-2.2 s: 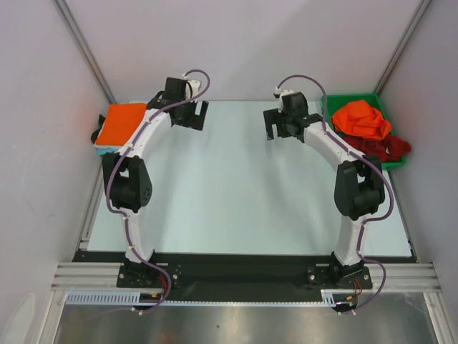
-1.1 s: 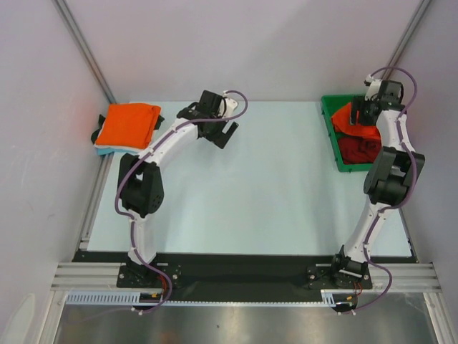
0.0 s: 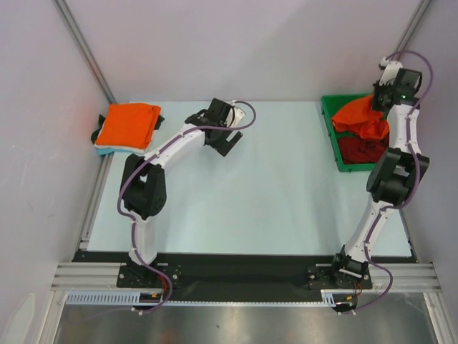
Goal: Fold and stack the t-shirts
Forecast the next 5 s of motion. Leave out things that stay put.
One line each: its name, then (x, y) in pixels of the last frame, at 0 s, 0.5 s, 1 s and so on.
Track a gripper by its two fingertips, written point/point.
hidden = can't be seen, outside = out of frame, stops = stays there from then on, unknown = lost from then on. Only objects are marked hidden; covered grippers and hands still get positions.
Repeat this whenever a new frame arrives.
orange t-shirt: (362, 118) (327, 108) (263, 133) (255, 158) (255, 158) (255, 158) (255, 158) (255, 158) (255, 158) (255, 146) (246, 117)
robot's left gripper: (207, 135)/(224, 150) (176, 139)/(196, 149) (168, 144)/(189, 154) (149, 141)/(172, 148) (154, 160)/(175, 165) (153, 161)/(175, 166) (153, 158)/(175, 163) (154, 159)/(175, 164) (153, 157)/(175, 163) (153, 157)/(175, 162) (159, 153)/(180, 157)
robot's right gripper: (373, 103)/(373, 103) (309, 68)/(309, 68) (288, 59)/(288, 59) (311, 132)/(320, 128) (254, 164)/(256, 157) (241, 160)/(243, 154) (251, 163)/(253, 158) (254, 163)/(255, 158) (255, 157)/(255, 157) (246, 116)/(246, 116) (243, 44)/(243, 44)

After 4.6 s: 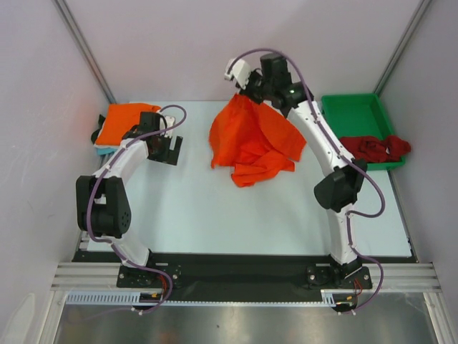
orange t-shirt: (255, 140) (242, 108) (266, 144) (277, 160) (277, 160) (277, 160) (277, 160) (274, 159) (251, 154) (261, 171) (263, 171)
robot's left gripper: (154, 158)/(176, 162) (161, 149)/(182, 153) (190, 153)/(207, 156) (211, 158)/(220, 163) (211, 153)/(219, 157) (213, 156)/(219, 159) (215, 160)/(219, 162) (214, 161)/(214, 161) (183, 130)/(183, 130) (186, 167)/(186, 167) (189, 175)/(189, 175)
robot's right gripper: (245, 91)/(245, 91) (255, 22)/(255, 22) (322, 74)/(322, 74) (312, 130)/(312, 130) (314, 129)/(314, 129) (316, 127)/(316, 127) (316, 125)/(316, 125) (316, 125)/(316, 125) (317, 126)/(317, 126) (311, 186)/(319, 180) (292, 149)/(298, 144)

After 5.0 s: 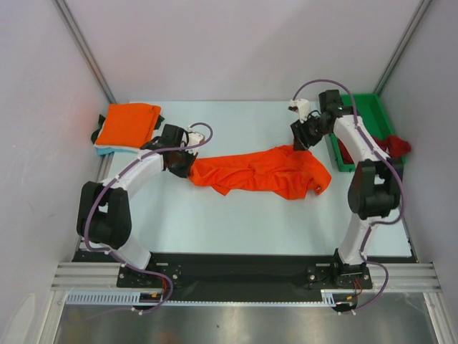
orange t-shirt: (263, 171) (263, 171) (263, 171) (263, 171) (266, 164) (268, 152) (261, 141) (258, 145) (259, 150) (265, 124) (261, 152)
robot's left gripper: (189, 175)/(189, 175) (188, 179)/(188, 179) (187, 179)/(187, 179) (187, 180)/(187, 180) (186, 171)/(186, 171) (184, 142)/(184, 142) (154, 108)/(154, 108) (137, 102)/(137, 102) (153, 89)/(153, 89) (122, 89)/(122, 89) (113, 92)/(113, 92)
robot's right gripper: (294, 149)/(300, 144) (274, 144)/(279, 138) (272, 150)/(277, 145) (275, 149)/(276, 148) (277, 139)/(277, 139) (300, 96)/(300, 96) (358, 83)/(358, 83) (387, 77)/(387, 77) (357, 60)/(357, 60) (404, 68)/(404, 68) (418, 70)/(418, 70)

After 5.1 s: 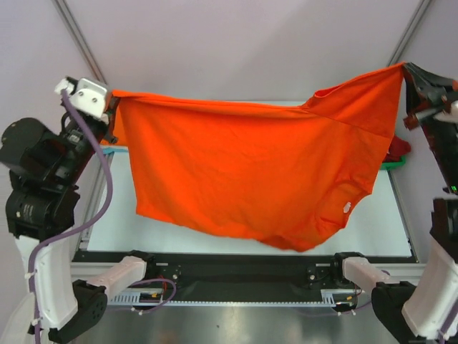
orange t-shirt: (259, 161) (260, 195) (259, 185) (255, 173) (246, 167) (242, 164) (242, 163) (242, 165) (241, 173) stops
robot's left gripper: (121, 92)/(121, 92) (168, 137)/(168, 137) (185, 127)/(185, 127) (191, 119)/(191, 119) (173, 117)/(173, 117) (175, 120)/(175, 120) (176, 114)/(176, 114) (173, 124)/(173, 124) (168, 130)/(168, 130) (171, 150)/(171, 150) (161, 137)/(176, 144)
robot's right gripper: (406, 59)/(406, 59) (323, 98)/(323, 98) (305, 103)/(305, 103) (300, 95)/(300, 95) (296, 97)/(296, 97) (292, 97)/(292, 97) (294, 91)/(294, 91) (298, 102)/(298, 102) (298, 124)/(298, 124) (299, 151)/(299, 151) (294, 159)/(299, 155)

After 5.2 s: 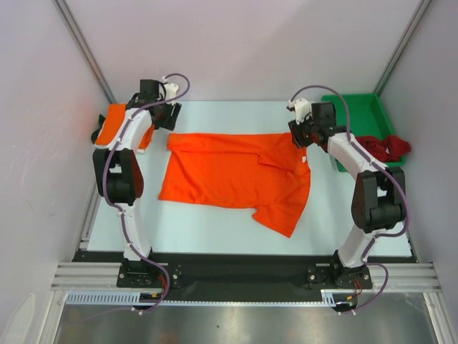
robot's left gripper: (160, 122)/(174, 128) (164, 168)/(172, 170) (166, 183)/(171, 184) (164, 190)/(169, 191) (159, 198)/(164, 199) (156, 160)/(165, 163) (162, 161)/(178, 169) (164, 183)/(175, 187) (159, 185)/(172, 190) (156, 192)/(168, 196) (155, 201)/(165, 204)
robot's right gripper: (293, 141)/(299, 138) (291, 134)/(295, 131) (294, 140)/(297, 139) (293, 140)/(295, 138) (292, 136)/(295, 134) (294, 136)/(300, 132) (288, 195)/(290, 185) (294, 242)/(290, 233) (290, 243)/(286, 234) (289, 238)/(289, 238) (288, 236)/(288, 236)

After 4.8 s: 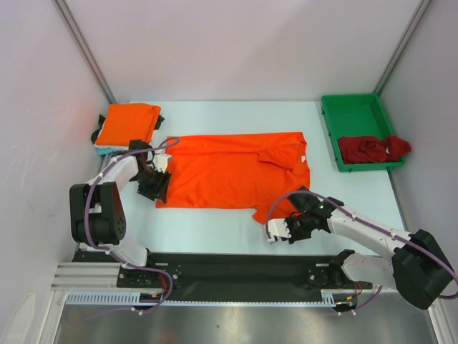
orange t-shirt: (239, 177) (239, 177) (240, 176) (240, 176) (240, 176) (240, 176) (240, 176) (239, 172) (239, 166) (238, 160) (236, 157)
robot's left gripper: (155, 199)/(165, 202) (157, 206)/(164, 208) (160, 206)/(160, 206) (159, 199)/(159, 199) (160, 201)/(160, 201) (160, 202)/(160, 202) (161, 203)/(161, 203) (160, 201)/(160, 201) (161, 176)/(161, 176) (164, 162)/(164, 162) (164, 153)/(166, 154)
robot's right gripper: (289, 236)/(289, 236) (288, 235)/(288, 235) (284, 218)/(284, 218) (291, 230)/(291, 224) (289, 234)/(287, 224) (289, 236)/(287, 227) (288, 236)/(288, 233) (288, 205)/(288, 205) (297, 181)/(297, 181) (293, 146)/(293, 146) (287, 131)/(289, 127)

